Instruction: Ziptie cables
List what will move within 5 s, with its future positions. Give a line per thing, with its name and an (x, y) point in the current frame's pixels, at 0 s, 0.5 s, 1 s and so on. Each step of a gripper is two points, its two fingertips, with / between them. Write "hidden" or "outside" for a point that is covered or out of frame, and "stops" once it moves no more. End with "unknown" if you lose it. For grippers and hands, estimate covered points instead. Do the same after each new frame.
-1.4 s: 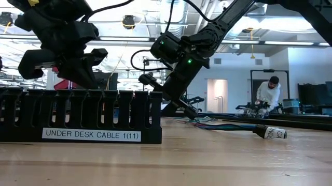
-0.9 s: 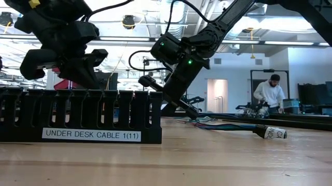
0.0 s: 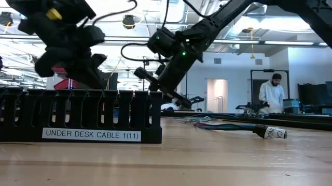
left gripper: (117, 99)/(113, 101) (118, 100)/(114, 102) (120, 101)/(116, 103) (120, 102)/(116, 104) (119, 106)/(114, 108) (119, 110)/(113, 112) (120, 111)/(114, 113) (120, 112)/(115, 113) (120, 112)/(115, 114) stops
right gripper: (145, 104)/(149, 106) (142, 108)/(147, 110) (140, 112)/(145, 114) (137, 115)/(143, 116) (137, 115)/(143, 117) (138, 116)/(144, 117) (138, 116)/(144, 117) (137, 116)/(143, 117) stops

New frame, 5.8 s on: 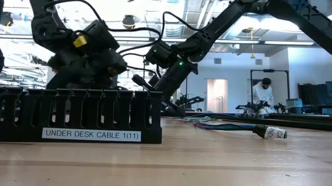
black zip tie: hidden hidden hidden (150, 75) (140, 61) (140, 53) (147, 53) (145, 43) (147, 37) (146, 39) (143, 42)
left gripper: (118, 111)/(115, 112) (128, 74)/(126, 76) (132, 69)/(130, 71) (142, 30)/(139, 34) (136, 39)/(135, 51) (131, 54)/(130, 63) (143, 33)/(139, 42) (145, 32)/(140, 42) (148, 27)/(144, 38) (149, 27)/(145, 36) (149, 29)/(146, 35)
right gripper: (143, 115)/(145, 116) (145, 97)/(147, 98) (150, 67)/(152, 69) (151, 59)/(152, 61) (145, 45)/(146, 47) (144, 31)/(146, 33) (146, 31)/(148, 33) (147, 24)/(148, 26) (146, 18)/(147, 20) stops

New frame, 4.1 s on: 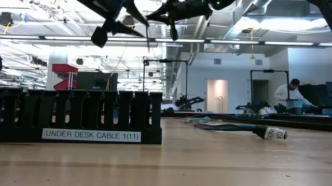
black zip tie: (148, 36) (145, 39) (142, 43) (140, 46) (134, 46) (129, 44) (132, 41) (136, 41) (139, 42) stops
left gripper: (149, 26)/(144, 37) (149, 28)/(145, 36) (149, 30)/(146, 35) (148, 32)/(147, 35) (138, 23)/(137, 26) (131, 16)/(130, 18) (132, 12)/(131, 15) (136, 12)/(135, 14) (139, 12)/(138, 14) stops
right gripper: (146, 17)/(147, 19) (146, 16)/(147, 18) (146, 15)/(147, 18) (147, 14)/(148, 17) (146, 24)/(149, 32) (149, 30)/(150, 43) (154, 35)/(152, 48) (152, 38)/(149, 50) (146, 42)/(141, 54) (140, 45)/(134, 55) (140, 50)/(136, 58)

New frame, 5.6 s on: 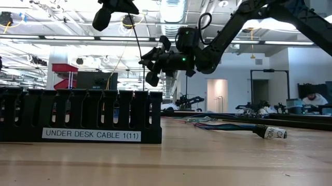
black zip tie: (138, 42) (139, 42) (140, 41) (140, 41) (138, 41) (137, 42) (136, 42) (133, 41) (131, 38) (126, 37) (118, 38)
left gripper: (139, 12)/(138, 14) (139, 12)/(138, 14) (140, 12)/(139, 14) (141, 12)/(140, 14) (140, 12)/(139, 14) (140, 13)/(139, 15) (140, 14)/(139, 16) (139, 17)/(137, 19) (138, 18)/(136, 20) (126, 23)/(124, 25) (119, 21)/(117, 23)
right gripper: (141, 57)/(139, 63) (142, 56)/(139, 63) (142, 55)/(139, 62) (140, 55)/(139, 58) (138, 55)/(137, 57) (138, 55)/(137, 57) (138, 56)/(137, 58) (137, 55)/(137, 57) (136, 51)/(136, 54) (134, 46)/(133, 48) (128, 39)/(128, 42)

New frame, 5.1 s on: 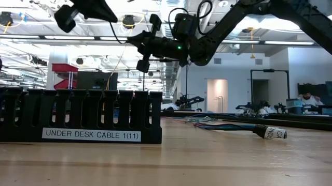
black zip tie: (116, 38) (121, 25) (103, 24) (96, 31) (109, 34) (112, 25) (117, 11) (120, 7) (121, 4) stops
right gripper: (127, 38)/(127, 41) (128, 38)/(128, 41) (122, 34)/(121, 38) (122, 29)/(121, 32) (122, 32)/(121, 35) (122, 27)/(121, 31) (122, 17)/(121, 20) (124, 11)/(121, 15) (125, 8)/(122, 12) stops

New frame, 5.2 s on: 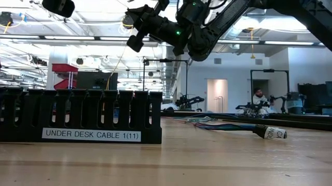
black zip tie: (123, 5) (116, 10) (118, 9) (121, 8) (121, 7) (119, 6) (117, 6) (118, 5) stops
right gripper: (128, 9)/(125, 13) (123, 19)/(122, 22) (124, 18)/(123, 21) (125, 17)/(124, 20) (124, 13)/(123, 16) (121, 6)/(120, 9) (119, 0)/(118, 3) (118, 0)/(118, 2) (120, 0)/(119, 1) (123, 0)/(122, 0) (123, 0)/(122, 0)

